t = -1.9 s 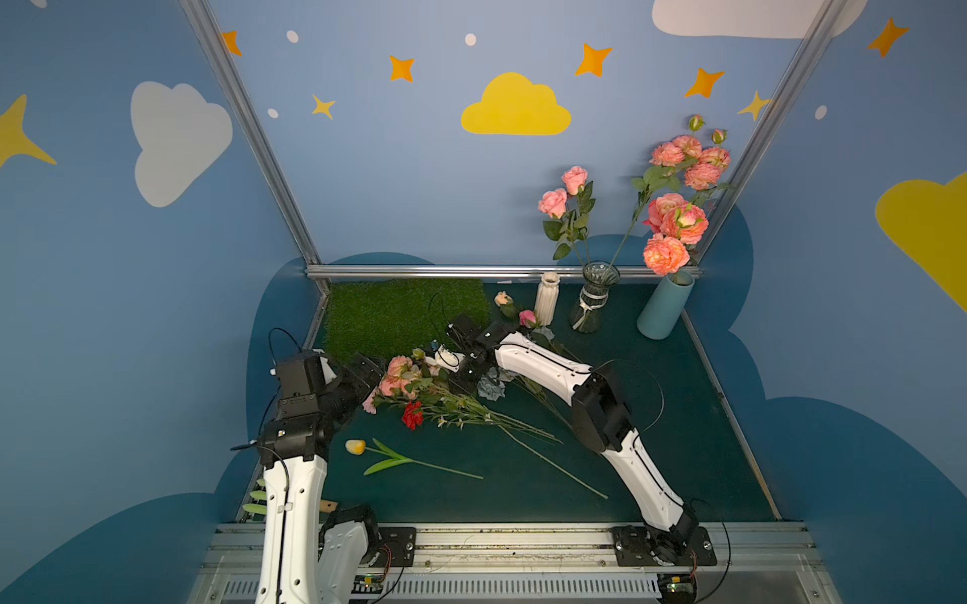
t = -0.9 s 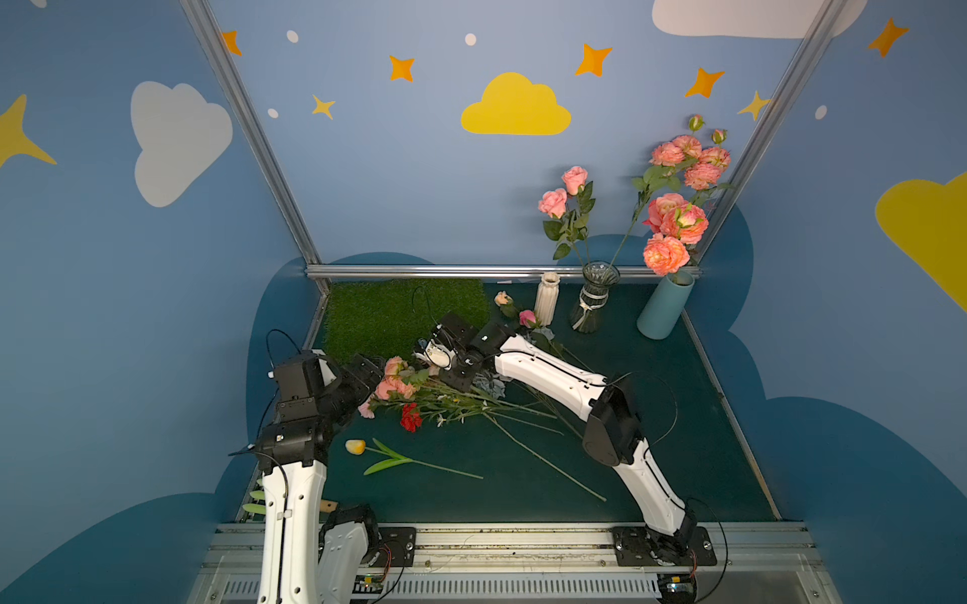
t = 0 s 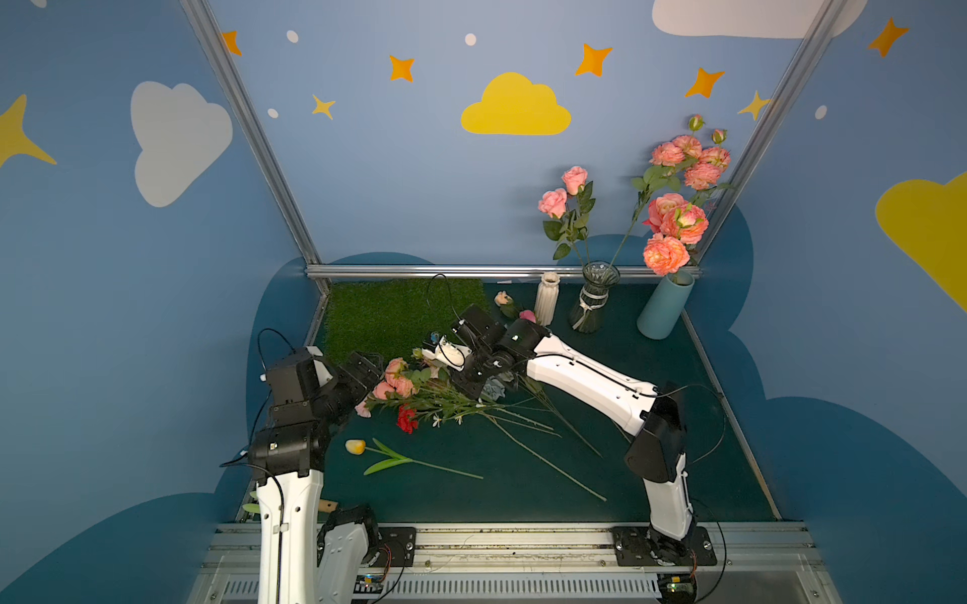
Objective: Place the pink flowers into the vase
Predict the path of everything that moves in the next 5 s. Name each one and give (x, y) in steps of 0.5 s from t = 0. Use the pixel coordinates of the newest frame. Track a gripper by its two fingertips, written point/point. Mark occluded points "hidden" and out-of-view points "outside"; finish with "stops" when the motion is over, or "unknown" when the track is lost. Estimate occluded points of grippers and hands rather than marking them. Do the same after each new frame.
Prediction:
red flower: (441, 417) (443, 418) (443, 418) (443, 418) (443, 418) (440, 415) (455, 412) (432, 427) (438, 438) (444, 449) (449, 458)
pale pink carnation: (405, 406) (405, 406) (405, 406) (404, 404) (403, 401) (403, 399) (384, 362) (378, 385) (392, 397) (406, 410) (417, 420)
right gripper: (452, 390)/(461, 379) (458, 421)/(467, 411) (435, 397)/(444, 387) (420, 405)/(429, 394) (416, 407)/(424, 397) (417, 405)/(420, 400) (426, 385)/(429, 381) (416, 409)/(420, 403) (423, 408)/(429, 399) (431, 406)/(438, 396) (436, 404)/(445, 392)

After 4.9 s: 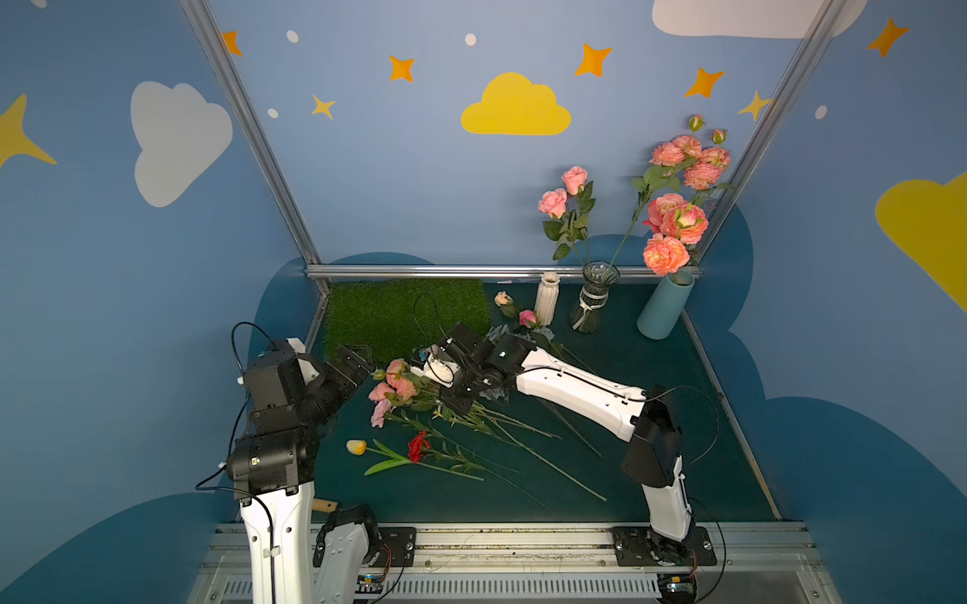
right gripper: (437, 405)/(446, 393) (432, 403)/(441, 391) (437, 401)/(446, 389) (458, 406)/(467, 394) (461, 411)/(470, 399) stops

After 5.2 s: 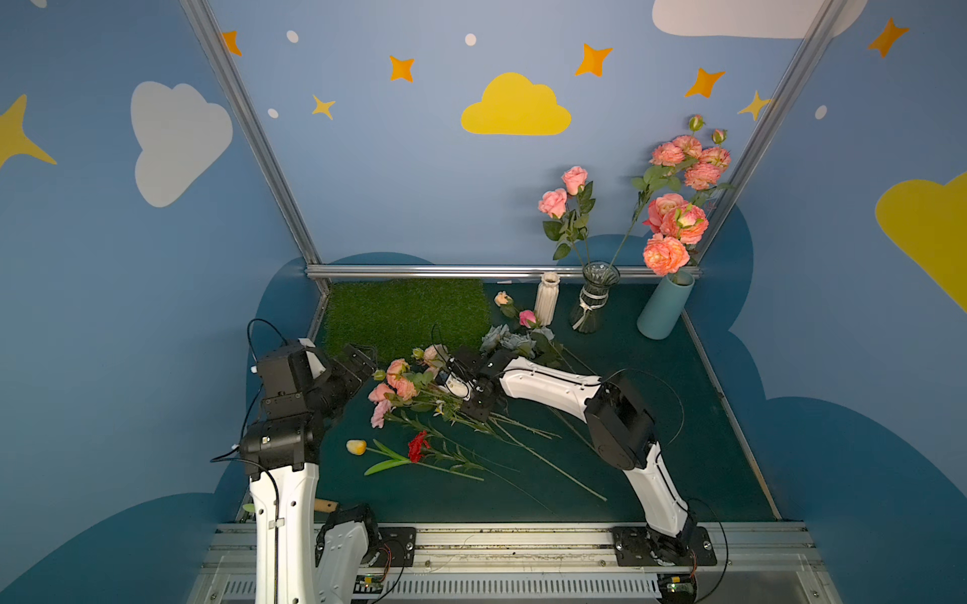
peach-pink peony spray: (429, 393) (432, 388) (421, 365) (418, 374) (423, 346) (429, 333) (431, 328) (431, 323) (443, 323) (449, 304) (470, 238)
left gripper: (367, 347)/(378, 362) (367, 347)/(378, 362) (370, 349)/(379, 364) (370, 351)/(379, 368) (408, 363)/(416, 378) (450, 362)/(456, 376) (457, 359)/(463, 372) (456, 357)/(461, 369) (464, 358)/(467, 367) (466, 352)/(471, 369) (447, 344)/(453, 361)
right gripper: (459, 409)/(464, 403) (461, 408)/(464, 403) (452, 391)/(455, 386) (453, 397)/(456, 393) (468, 381)/(471, 376) (471, 376)/(474, 371) (469, 377)/(472, 371) (467, 377)/(470, 370) (467, 376)/(470, 368) (478, 358)/(481, 354) (494, 305)/(498, 302)

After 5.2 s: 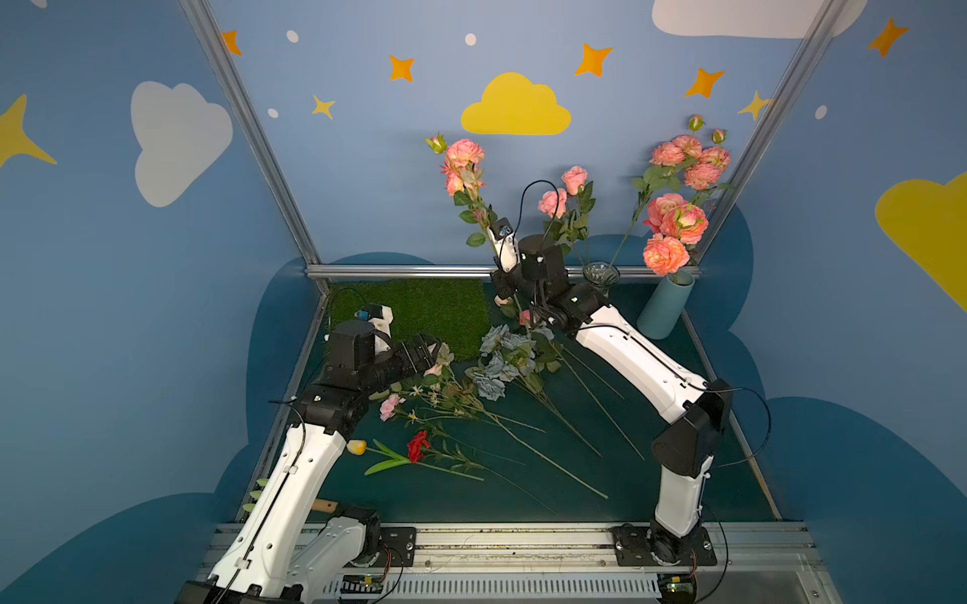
peach-pink peony spray: (481, 207) (506, 153) (506, 165) (518, 183) (530, 201) (537, 213) (541, 220) stops
left gripper: (438, 340)/(444, 358) (435, 340)/(441, 358) (434, 340)/(440, 358) (434, 340)/(440, 358) (434, 340)/(440, 358) (431, 340)/(437, 358) (430, 340)/(436, 359) (427, 343)/(433, 361) (423, 348)/(428, 366) (439, 361)/(441, 379) (477, 382)/(474, 400)
right gripper: (502, 281)/(506, 278) (521, 242)/(526, 239) (523, 243)/(527, 240) (530, 255)/(534, 252) (537, 267)/(541, 264) (540, 274)/(545, 271) (540, 280)/(548, 277) (539, 283)/(553, 280) (535, 290)/(550, 286) (539, 310)/(551, 303) (557, 338)/(565, 327)

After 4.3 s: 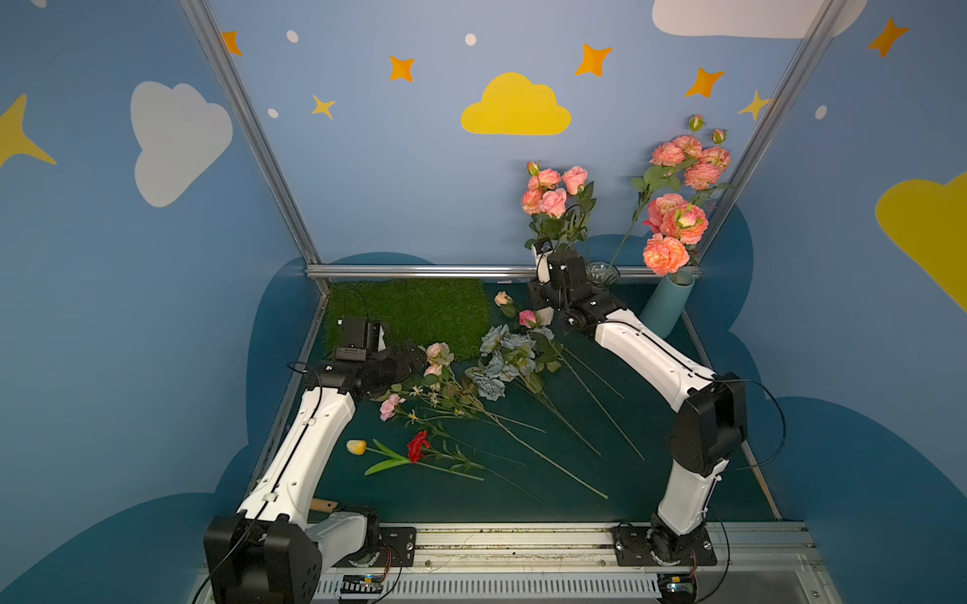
left gripper: (422, 352)/(426, 370) (459, 372)/(459, 390) (497, 393)/(491, 411) (492, 395)/(484, 413) (487, 398)/(478, 416) (482, 400)/(471, 418) (470, 392)/(461, 408) (458, 384)/(450, 399) (419, 371)/(413, 388) (414, 384)/(403, 400) (412, 388)/(404, 403)
right gripper: (530, 297)/(544, 291) (548, 325)/(558, 316) (567, 353)/(573, 340) (569, 358)/(575, 344) (572, 362)/(577, 348) stops

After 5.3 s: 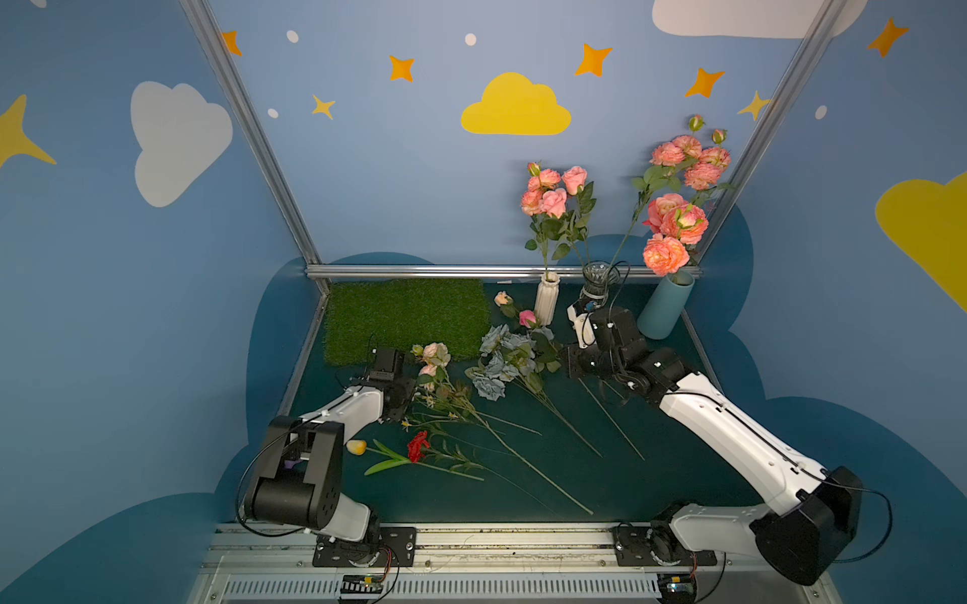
single pink rose: (420, 399) (419, 399) (419, 400) (419, 400) (418, 400) (417, 400) (416, 394) (419, 386) (431, 379) stops
left gripper: (411, 391)/(405, 405) (410, 380)/(403, 395) (410, 372)/(402, 389) (413, 376)/(405, 394) (415, 384)/(408, 401) (413, 388)/(408, 400) (408, 385)/(405, 392) (409, 377)/(406, 383) (419, 367)/(416, 373) stops
right gripper: (567, 367)/(571, 352) (566, 366)/(570, 351) (565, 365)/(570, 350) (565, 365)/(570, 350) (567, 365)/(571, 350) (567, 365)/(571, 350) (566, 366)/(570, 351) (552, 369)/(556, 354) (490, 377)/(493, 363) (458, 382)/(463, 369) (450, 397)/(458, 388)

